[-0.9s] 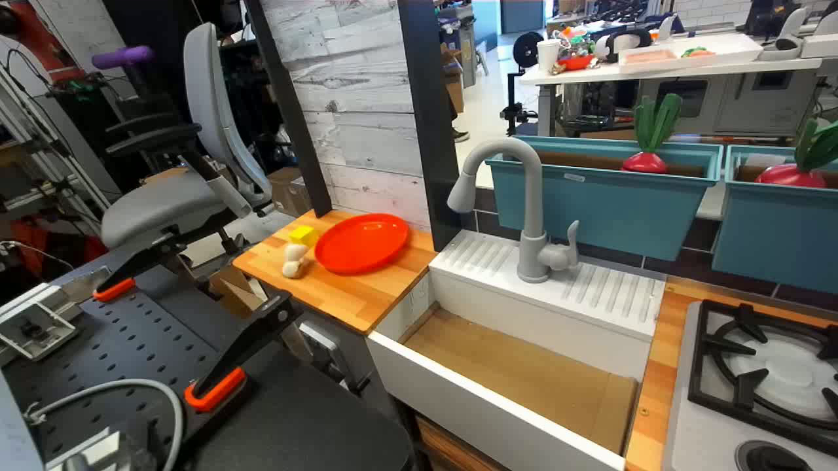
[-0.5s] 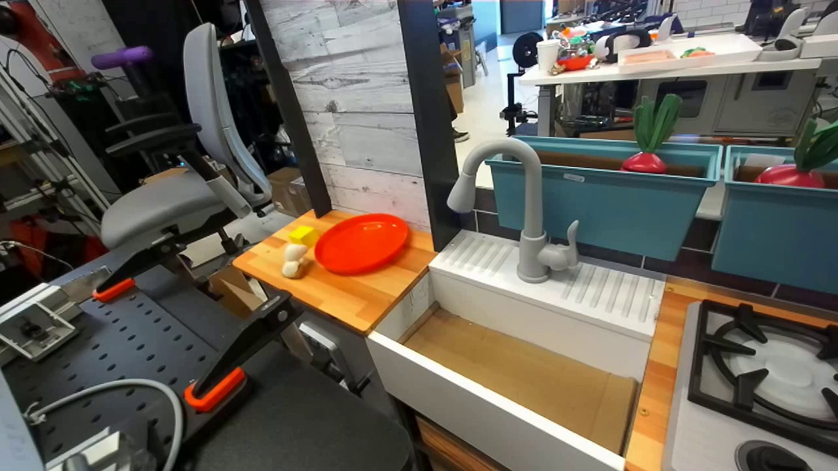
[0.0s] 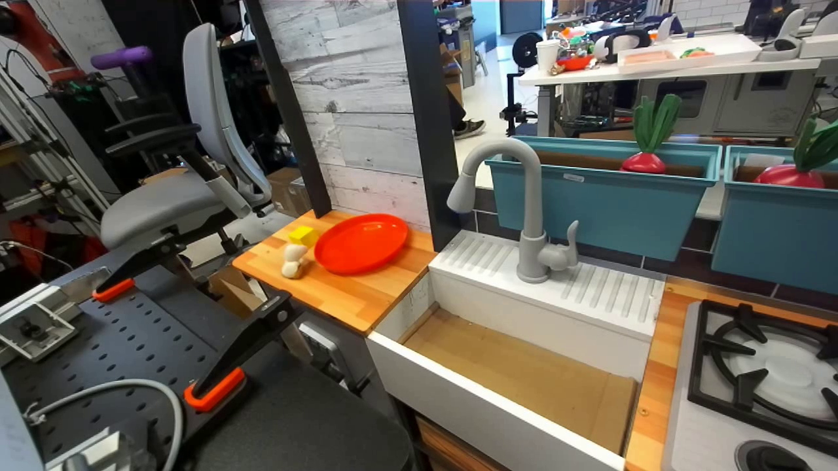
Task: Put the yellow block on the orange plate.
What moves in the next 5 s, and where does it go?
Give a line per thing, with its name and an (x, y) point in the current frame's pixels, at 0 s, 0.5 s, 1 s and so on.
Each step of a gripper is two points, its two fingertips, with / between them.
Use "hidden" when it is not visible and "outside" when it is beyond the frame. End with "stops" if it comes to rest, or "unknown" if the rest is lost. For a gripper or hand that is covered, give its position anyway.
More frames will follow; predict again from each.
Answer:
gripper: outside (245, 82)/(191, 96) (256, 184)/(208, 188) (258, 179)/(212, 181) (272, 194)/(238, 189) (287, 223)/(259, 217) (301, 231)/(275, 226) (312, 233)/(286, 229) (314, 235)/(294, 232) (312, 234)/(300, 232) (309, 225)/(296, 223)

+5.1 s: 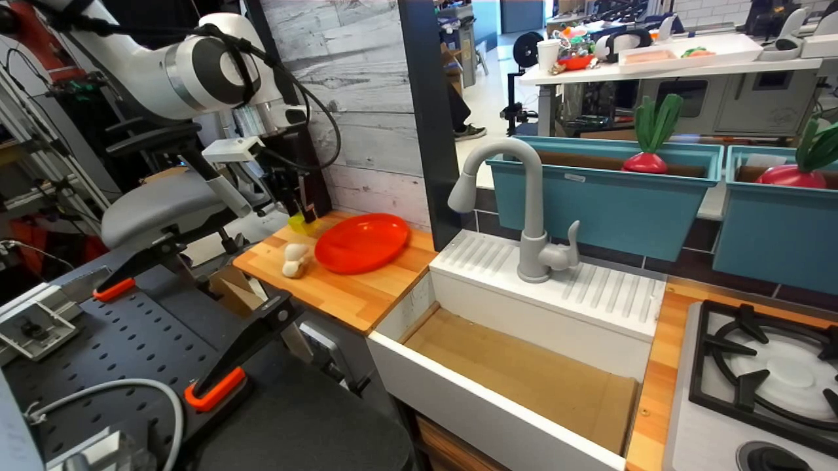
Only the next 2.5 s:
yellow block: (304, 222) (341, 228) (355, 243) (360, 246) stops
gripper: (312, 220)/(299, 219) (349, 222)/(336, 221) (364, 243)/(351, 241) (367, 243)/(354, 241) (374, 235)/(351, 231) (358, 223)/(332, 219)

